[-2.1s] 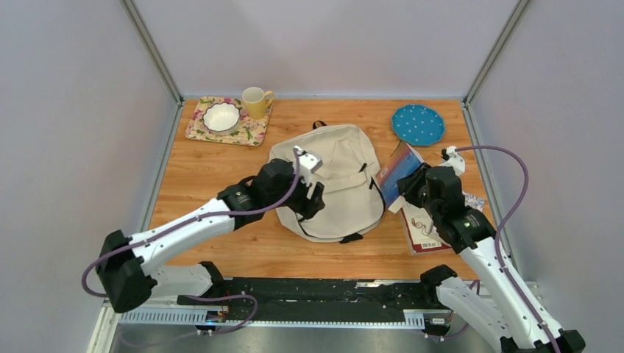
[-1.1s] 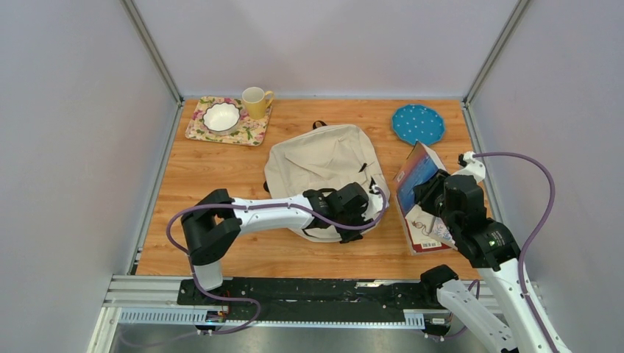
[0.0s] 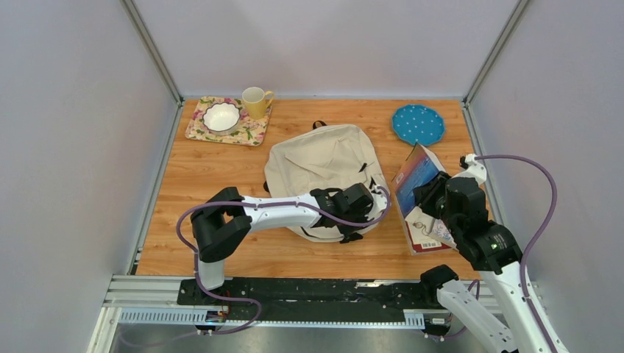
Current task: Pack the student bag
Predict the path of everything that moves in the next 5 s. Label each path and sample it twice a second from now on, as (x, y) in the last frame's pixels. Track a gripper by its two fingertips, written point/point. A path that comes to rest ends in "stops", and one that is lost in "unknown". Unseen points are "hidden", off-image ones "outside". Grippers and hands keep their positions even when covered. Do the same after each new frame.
blue book: (418, 179) (420, 186) (397, 202) (366, 206) (362, 196) (358, 189) (351, 184) (344, 186) (341, 191) hidden (338, 182)
robot's left gripper: (353, 228)/(353, 228) (349, 210)/(349, 210) (348, 169)/(348, 169) (344, 163)/(344, 163) (350, 165)/(350, 165) (350, 164)/(350, 164) (351, 164)/(351, 164) (349, 169)/(349, 169) (347, 170)/(347, 170) (347, 170)/(347, 170) (338, 172)/(338, 172)
robot's right gripper: (417, 189)/(423, 192) (418, 194)/(425, 197) (403, 208)/(409, 211) (370, 212)/(373, 217) (365, 192)/(366, 197) (353, 192)/(354, 196) (338, 174)/(339, 178) (332, 179)/(334, 185) (338, 193)/(346, 205) (332, 190)/(332, 190) (337, 186)/(338, 188)

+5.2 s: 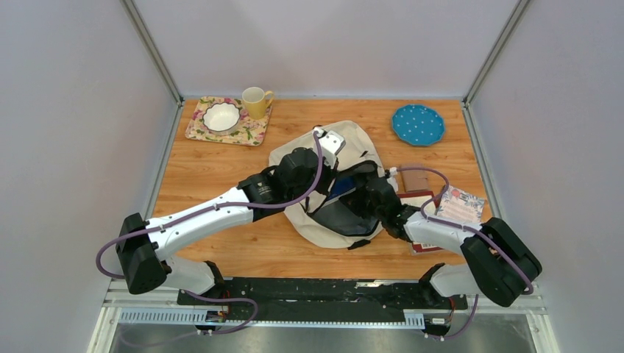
cream backpack: (329, 184) (325, 184) (315, 186) (310, 190) stops
floral book: (459, 214) (459, 214) (459, 214) (459, 214) (456, 217) (455, 219) (451, 217) (441, 215) (420, 216) (413, 216) (413, 217)
red-bordered white book: (422, 222) (422, 222) (422, 222) (422, 222) (422, 222) (422, 222) (419, 221) (410, 218) (390, 212) stops
robot's left gripper: (338, 171)/(338, 171) (333, 178)/(333, 178) (303, 188)/(303, 188) (289, 201)/(303, 210) (307, 192)/(323, 204) (364, 182)/(376, 195) (375, 190)/(387, 201) (381, 189)/(393, 200) (394, 200)/(407, 207) (399, 211)/(407, 213) (400, 213)/(409, 214)
robot's right gripper: (341, 198)/(341, 198) (331, 200)/(332, 201) (333, 198)/(341, 204) (394, 188)/(416, 198) (434, 191)/(454, 212) (466, 198)/(482, 222) (469, 202)/(482, 226) (448, 203)/(459, 219) (429, 210)/(440, 225) (425, 211)/(435, 227) (424, 211)/(434, 226)

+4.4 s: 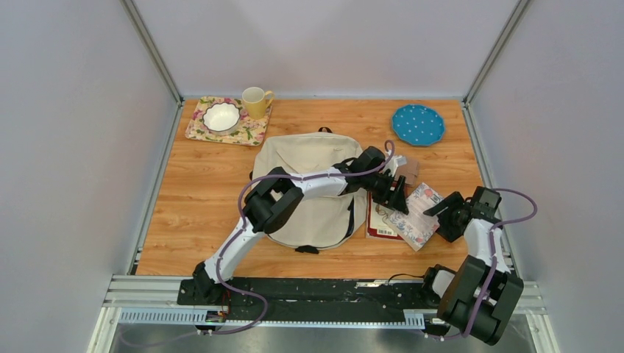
floral book: (413, 216) (413, 217) (412, 213) (402, 202) (357, 158) (295, 156) (296, 158) (295, 150) (306, 149) (318, 156) (320, 169)
red-bordered white book: (387, 211) (387, 211) (387, 211) (386, 211) (386, 211) (387, 211) (400, 219) stops
robot's left gripper: (398, 210)/(409, 214) (399, 212)/(408, 214) (404, 221)/(407, 221) (397, 213)/(400, 214) (339, 172)/(344, 175) (285, 171)/(291, 172) (286, 173)/(292, 175) (290, 167)/(296, 168) (309, 165)/(311, 166) (314, 172)/(315, 172) (309, 170)/(314, 173)
robot's right gripper: (425, 211)/(435, 227) (424, 211)/(434, 227) (420, 208)/(429, 224) (425, 195)/(437, 214) (405, 184)/(417, 200) (355, 190)/(370, 203) (358, 191)/(377, 205) (349, 173)/(363, 182) (334, 168)/(344, 171) (329, 162)/(331, 163) (331, 177)/(331, 177)

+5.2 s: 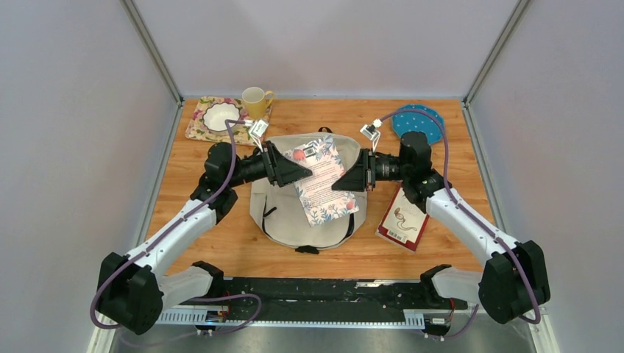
floral book: (321, 180) (322, 184) (315, 178) (306, 169) (304, 167) (322, 169) (365, 175) (392, 183) stops
robot's left gripper: (307, 167)/(312, 171) (308, 168)/(310, 170) (279, 163)/(282, 164) (283, 163)/(284, 163) (284, 160)/(284, 160) (285, 164)/(288, 163) (293, 192)/(307, 203) (307, 228)/(314, 249) (306, 227)/(311, 246) (307, 237)/(308, 240) (311, 232)/(311, 232)
robot's right gripper: (332, 186)/(333, 185) (333, 187)/(335, 185) (345, 192)/(358, 195) (326, 184)/(332, 191) (321, 174)/(324, 180) (325, 177)/(325, 179) (381, 183)/(385, 185) (396, 191)/(401, 194) stops

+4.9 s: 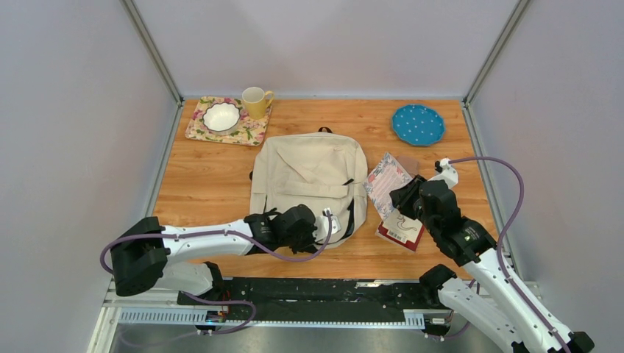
floral book: (390, 186) (401, 189) (393, 202) (362, 228) (350, 211) (338, 202) (328, 194) (325, 197) (325, 198) hidden hidden
robot's left gripper: (309, 236)/(309, 236) (327, 193)/(327, 193) (327, 181)/(327, 181) (330, 169)/(330, 169) (332, 173)/(332, 173) (331, 172)/(331, 172) (332, 172)/(332, 172) (332, 173)/(332, 173) (330, 175)/(330, 175) (328, 177)/(328, 177) (324, 178)/(324, 178)
robot's right gripper: (393, 193)/(398, 196) (403, 196)/(408, 198) (403, 206)/(408, 209) (373, 231)/(376, 235) (357, 206)/(359, 210) (346, 201)/(347, 205) (326, 187)/(327, 191) (321, 192)/(329, 209) (321, 202)/(326, 210) (315, 190)/(316, 192) (316, 180)/(322, 196)

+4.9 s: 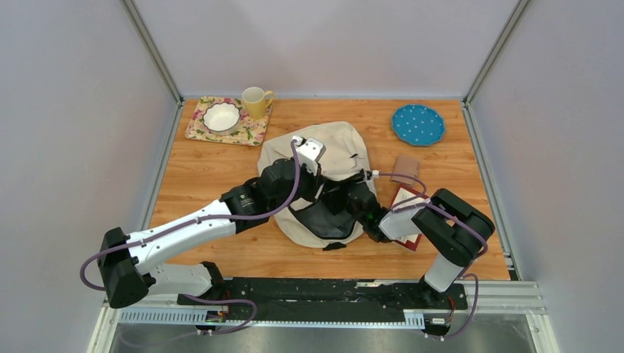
robot's left gripper: (326, 177)/(326, 177) (320, 183)/(320, 183) (314, 204)/(326, 214) (311, 209)/(325, 223) (364, 182)/(377, 197) (379, 193)/(393, 205) (384, 203)/(397, 213) (387, 212)/(400, 220) (391, 209)/(398, 212) (393, 211)/(397, 212) (396, 213)/(396, 213)
robot's right gripper: (316, 178)/(321, 193) (333, 191)/(343, 204) (381, 190)/(401, 204) (412, 187)/(436, 205) (422, 199)/(438, 224) (424, 203)/(441, 227) (416, 209)/(433, 232) (411, 211)/(426, 233) (410, 217)/(420, 231) stops

